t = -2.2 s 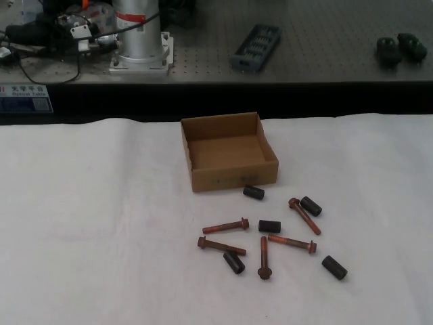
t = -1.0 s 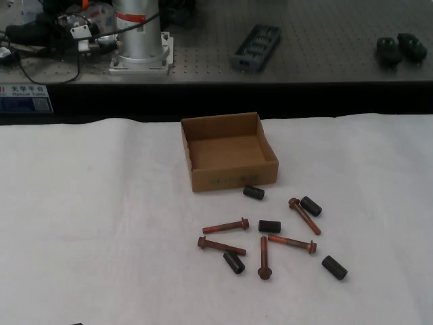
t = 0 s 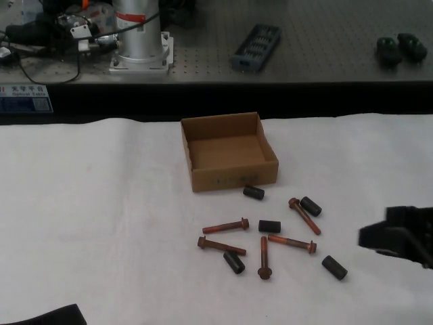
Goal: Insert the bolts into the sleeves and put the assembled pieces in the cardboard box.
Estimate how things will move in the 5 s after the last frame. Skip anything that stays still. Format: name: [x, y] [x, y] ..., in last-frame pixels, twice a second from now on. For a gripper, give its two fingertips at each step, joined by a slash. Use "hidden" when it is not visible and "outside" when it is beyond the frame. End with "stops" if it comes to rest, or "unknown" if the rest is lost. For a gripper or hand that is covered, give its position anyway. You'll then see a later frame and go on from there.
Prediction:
black sleeve: [334, 267] [334, 267] [334, 267] hidden hidden hidden [365, 290] [379, 286] [403, 284] [416, 285] [417, 285]
left gripper: [82, 316]/[80, 312] [82, 316]/[80, 312] [81, 315]/[79, 311] [79, 311]/[77, 308] [78, 309]/[76, 306] [77, 302]/[75, 299] [75, 295]/[73, 291] [153, 266]/[154, 261] [200, 258]/[210, 244] [218, 253]/[230, 232] [227, 252]/[237, 229]
right gripper: [359, 239]/[362, 234] [341, 256]/[353, 246] [328, 272]/[346, 256] [332, 279]/[348, 264] [329, 284]/[344, 269] [344, 292]/[356, 278] [358, 299]/[368, 286] [373, 297]/[384, 283] [395, 299]/[407, 284] [408, 303]/[419, 287] [409, 304]/[420, 288]

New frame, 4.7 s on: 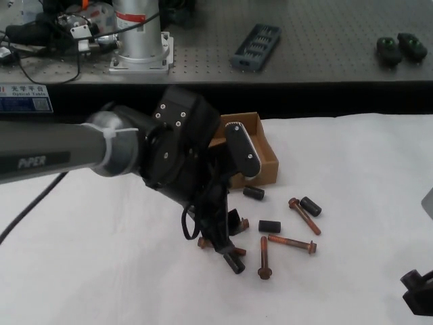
black sleeve: [417, 285] [417, 285] [417, 285] [417, 285] [417, 285] [375, 253] [281, 199] [237, 165] [229, 148] [227, 151] [225, 153]
rusty bolt: [227, 226] [227, 226] [227, 228] [231, 236] [232, 224] [220, 143] [216, 95] [213, 80] [214, 79] [216, 78] [220, 77]
rusty bolt: [221, 246] [221, 249] [220, 251] [219, 256] stops
black sleeve: [234, 262] [234, 264] [233, 266] [229, 272] stops
left gripper: [226, 248]/[236, 224] [227, 255]/[238, 233] [228, 262]/[240, 239] [230, 268]/[242, 239] [233, 239]/[240, 222] [229, 150]/[232, 139] [227, 88]/[228, 79] [224, 66]/[221, 58] [226, 66]/[223, 58] [229, 63]/[226, 55] [232, 61]/[229, 53]
right gripper: [409, 304]/[420, 288] [409, 304]/[420, 288] [409, 304]/[420, 288] [409, 304]/[420, 288] [409, 304]/[420, 288] [364, 269]/[374, 256] [272, 212]/[277, 201] [226, 176]/[230, 166] [218, 158]/[221, 149] [216, 161]/[219, 152] [215, 164]/[218, 154]

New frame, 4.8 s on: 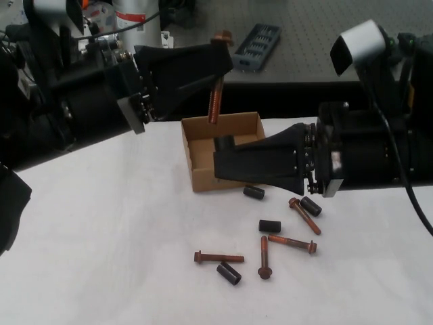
black sleeve: [225, 155] [225, 150] [225, 145] [228, 137] [236, 129] [239, 141] [239, 152] [240, 155] [247, 143] [250, 129] [245, 123]
rusty bolt: [218, 77] [222, 78] [227, 79] [228, 77] [225, 74] [228, 97] [235, 129] [241, 156] [250, 155] [252, 139] [246, 131]
left gripper: [230, 60]/[227, 52] [235, 61]/[232, 53] [240, 62]/[237, 54] [239, 60]/[236, 52] [230, 58]/[228, 50] [234, 81]/[232, 73] [241, 114]/[240, 105] [242, 127]/[242, 110] [191, 103]/[189, 75] [118, 102]/[116, 78] [78, 165]/[78, 158]
right gripper: [215, 166]/[219, 156] [215, 161]/[218, 151] [215, 156]/[218, 146] [218, 148]/[221, 138] [226, 139]/[229, 129] [229, 150]/[232, 140] [230, 163]/[233, 152] [232, 165]/[235, 154] [237, 152]/[241, 142] [240, 139]/[245, 129] [236, 134]/[243, 122]

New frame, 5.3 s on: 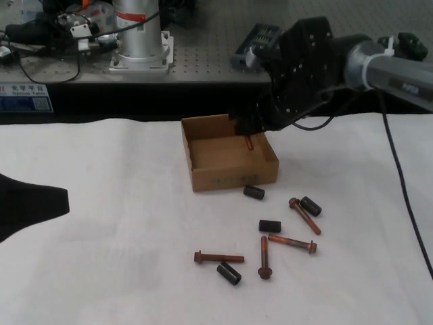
black sleeve: [242, 123] [234, 150] [222, 161] [214, 165] stops
rusty bolt: [244, 129] [237, 154] [227, 165] [220, 168] stops
left gripper: [68, 203]/[68, 198] [67, 203]/[67, 198] [67, 203]/[66, 198] [67, 203]/[66, 198] [67, 213]/[66, 208] [68, 225]/[67, 221] [68, 225]/[67, 221] [68, 225]/[67, 221] [68, 225]/[67, 220] [68, 221]/[67, 217] [66, 221]/[65, 217]
right gripper: [237, 131]/[243, 119] [231, 139]/[236, 120] [247, 142]/[244, 116] [293, 209]/[297, 183] [356, 270]/[362, 255] [377, 277]/[381, 269] [313, 236]/[304, 213] [290, 209]/[311, 198] [294, 215]/[314, 203] [296, 220]/[316, 209] [293, 215]/[311, 207]

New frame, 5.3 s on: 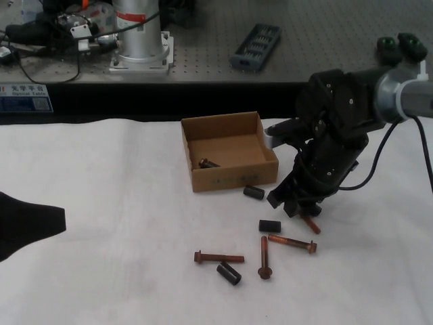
rusty bolt: [303, 215] [304, 213] [304, 212] [332, 211] [386, 242] [423, 259] [429, 259] stops
left gripper: [65, 221]/[64, 217] [64, 221]/[63, 216] [63, 221]/[62, 216] [103, 248]/[112, 235] [174, 272]/[191, 248] [185, 292]/[229, 256] [184, 306]/[234, 263] [197, 302]/[242, 264] [204, 297]/[242, 267] [208, 295]/[239, 270] [210, 294]/[237, 272]
right gripper: [290, 213]/[309, 206] [294, 213]/[308, 206] [298, 214]/[308, 206] [325, 214]/[333, 206] [376, 247]/[384, 237] [413, 266]/[421, 255] [419, 267]/[428, 255] stops

